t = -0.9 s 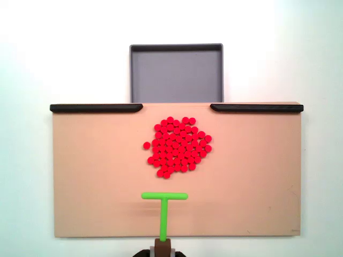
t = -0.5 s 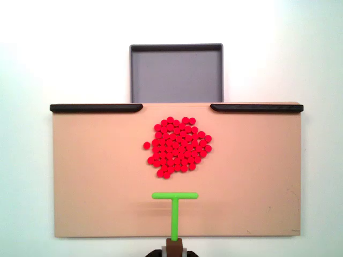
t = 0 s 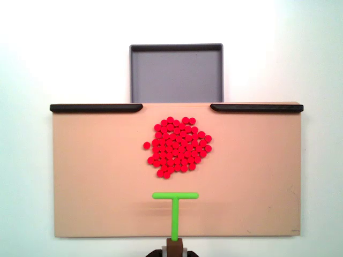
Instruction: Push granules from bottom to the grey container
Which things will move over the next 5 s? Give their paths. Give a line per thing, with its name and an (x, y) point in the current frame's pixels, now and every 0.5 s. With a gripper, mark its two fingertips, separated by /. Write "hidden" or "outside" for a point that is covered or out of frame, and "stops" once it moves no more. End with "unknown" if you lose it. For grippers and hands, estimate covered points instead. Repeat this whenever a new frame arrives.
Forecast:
green T-shaped pusher with brown handle: (175, 226) (175, 226) (175, 227) (176, 227) (176, 226) (173, 221) (170, 216) (171, 212) (173, 209) (173, 198) (173, 187)
pile of red granules: (177, 146) (177, 146) (177, 146) (177, 146) (177, 146) (177, 146) (177, 146) (177, 146) (177, 146) (177, 142) (177, 138)
black robot gripper: (164, 247)/(185, 249) (163, 247)/(185, 249) (164, 247)/(185, 249) (165, 247)/(186, 249) (165, 246)/(186, 247) (163, 240)/(183, 240) (162, 233)/(180, 233) (163, 229)/(181, 229) (165, 225)/(183, 225) (165, 215)/(183, 214) (165, 204)/(183, 203)

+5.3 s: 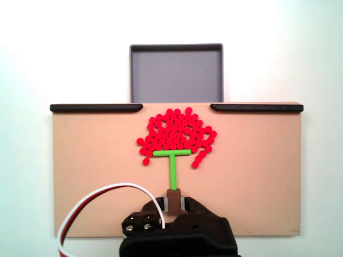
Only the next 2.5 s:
green T-shaped pusher with brown handle: (173, 181) (177, 188) (182, 198) (175, 216) (174, 217) (174, 219)
black robot gripper: (166, 197)/(183, 197) (168, 205)/(187, 205) (170, 216)/(191, 217) (162, 235)/(184, 237) stops

